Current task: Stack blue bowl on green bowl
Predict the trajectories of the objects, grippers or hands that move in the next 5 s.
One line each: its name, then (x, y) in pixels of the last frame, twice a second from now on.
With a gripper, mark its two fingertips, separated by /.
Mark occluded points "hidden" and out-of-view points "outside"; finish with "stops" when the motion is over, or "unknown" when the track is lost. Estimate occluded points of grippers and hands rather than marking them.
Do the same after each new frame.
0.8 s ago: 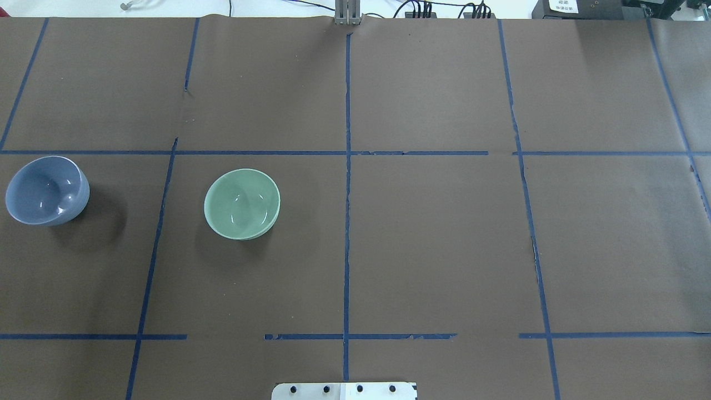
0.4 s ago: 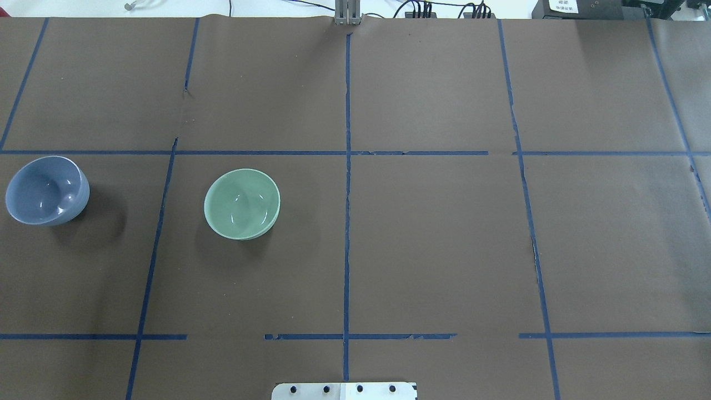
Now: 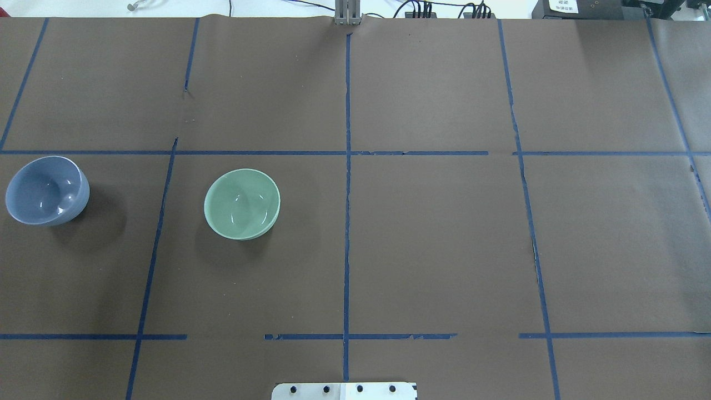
blue bowl: (48, 191) (48, 191) (48, 191) (48, 191) (41, 174) (30, 148) (17, 118) (110, 132) (196, 158) (225, 176) (234, 191)
black gripper: outside outside (24, 190)/(0, 202) (32, 198)/(5, 210) outside outside outside outside (164, 174)/(156, 175) (195, 191)/(187, 193) (209, 196)/(190, 203)

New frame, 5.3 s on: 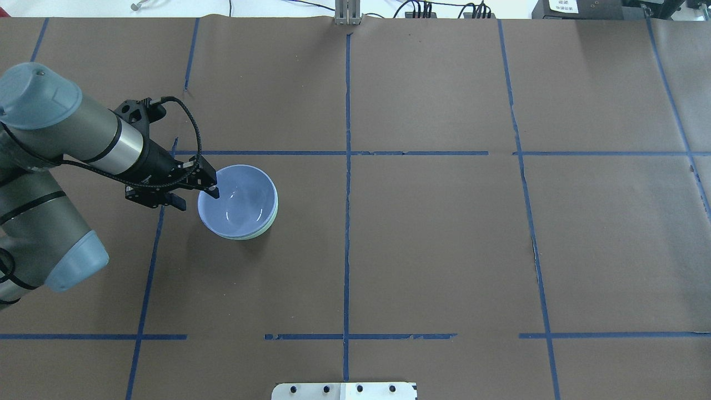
black gripper: (218, 194)/(185, 207) (204, 169)/(160, 185) (141, 110)/(93, 117) outside outside outside outside outside outside outside outside

